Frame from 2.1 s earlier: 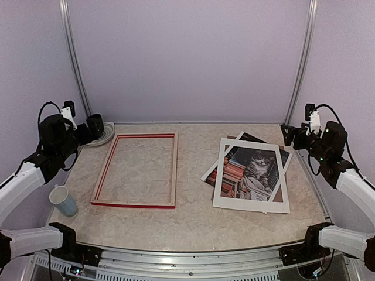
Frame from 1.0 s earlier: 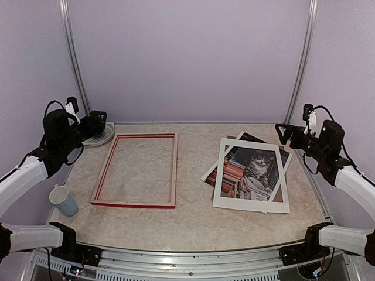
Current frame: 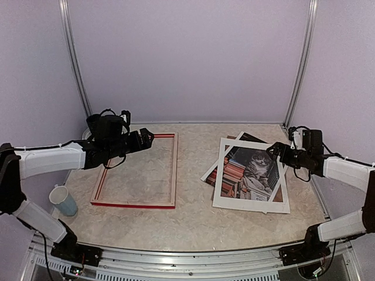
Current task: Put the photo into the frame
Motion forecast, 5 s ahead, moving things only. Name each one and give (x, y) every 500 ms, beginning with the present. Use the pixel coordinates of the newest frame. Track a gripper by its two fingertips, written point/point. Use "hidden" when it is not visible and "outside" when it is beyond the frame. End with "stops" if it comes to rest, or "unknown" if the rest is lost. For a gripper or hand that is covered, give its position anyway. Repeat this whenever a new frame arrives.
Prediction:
red wooden picture frame: (139, 170) (140, 170) (143, 170) (145, 170) (148, 170) (152, 171) stops
robot's left gripper: (133, 142)/(153, 136) (156, 149)/(175, 144) (164, 162)/(183, 159) (173, 166)/(192, 163) (182, 167)/(201, 164) (183, 163)/(202, 162) (200, 149)/(218, 148) (208, 161)/(225, 162) (206, 175)/(225, 175) (199, 184)/(219, 183) (202, 191)/(221, 189)
robot's right gripper: (267, 150)/(282, 157) (266, 159)/(282, 166) (266, 160)/(283, 167) (268, 160)/(284, 168) (268, 162)/(285, 169) (271, 164)/(288, 173) (279, 172)/(293, 185) (279, 175)/(292, 189) stops

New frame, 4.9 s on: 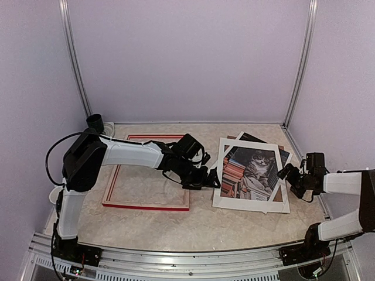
clear plastic sheet: (247, 172) (247, 172) (247, 172) (247, 172) (246, 172) (243, 172) (242, 172) (234, 169) (215, 169) (199, 169) (185, 169)
robot's left gripper: (201, 189)/(220, 188) (205, 191)/(223, 189) (208, 191)/(226, 187) (211, 190)/(225, 186) (212, 188)/(222, 185) (214, 188)/(218, 187) (216, 187)/(216, 187) (207, 179)/(207, 179) (186, 180)/(187, 180) (169, 180)/(169, 180) (153, 179)/(153, 179)
robot's right gripper: (278, 173)/(291, 187) (277, 172)/(289, 186) (276, 172)/(289, 186) (276, 172)/(288, 185) (276, 172)/(288, 185) (275, 172)/(288, 185) (276, 171)/(290, 183) (280, 164)/(293, 175) (274, 161)/(288, 172) (246, 157)/(262, 164) (229, 155)/(245, 161)

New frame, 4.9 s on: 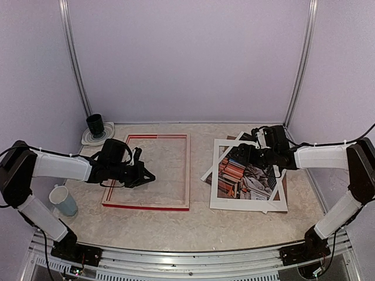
clear plastic sheet: (186, 169) (179, 170) (173, 170) (170, 170) (166, 170) stops
robot's left gripper: (154, 178)/(154, 178) (145, 182)/(145, 182) (138, 185)/(138, 185) (130, 192)/(135, 190) (121, 184)/(132, 178) (114, 178)/(128, 167) (111, 173)/(124, 160) (112, 171)/(123, 159) (115, 168)/(124, 157) stops
robot's right gripper: (231, 155)/(247, 161) (216, 157)/(233, 162) (211, 162)/(227, 166) (203, 160)/(219, 164) (199, 164)/(215, 168) (193, 161)/(206, 166) (193, 160)/(204, 167) (191, 160)/(198, 166) (190, 159)/(197, 166) (189, 161)/(194, 167) (192, 164)/(193, 166)

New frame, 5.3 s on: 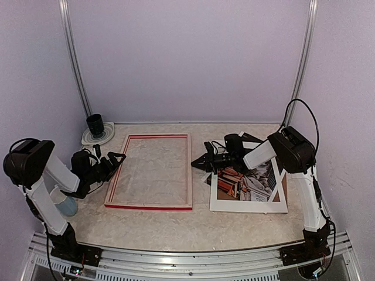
clear plastic sheet: (163, 169) (163, 167) (161, 164) (158, 162) (156, 162) (156, 164) (155, 165) (155, 165) (155, 166) stops
robot's right gripper: (193, 164)/(193, 164) (191, 160)/(191, 160) (185, 154)/(185, 154) (182, 150)/(182, 150) (178, 148)/(178, 148) (178, 153)/(178, 153) (177, 152)/(177, 152) (177, 151)/(177, 151) (175, 152)/(175, 152) (176, 155)/(176, 155) (176, 158)/(176, 158)

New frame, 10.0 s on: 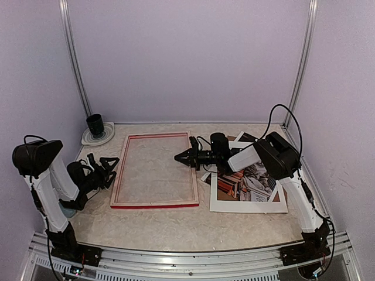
robot's right gripper: (175, 159)/(175, 159) (175, 158)/(175, 158) (175, 157)/(175, 157) (175, 157)/(175, 157) (175, 156)/(175, 156) (174, 155)/(174, 155) (174, 155)/(175, 158) (173, 154)/(176, 159) (172, 152)/(177, 159) stops

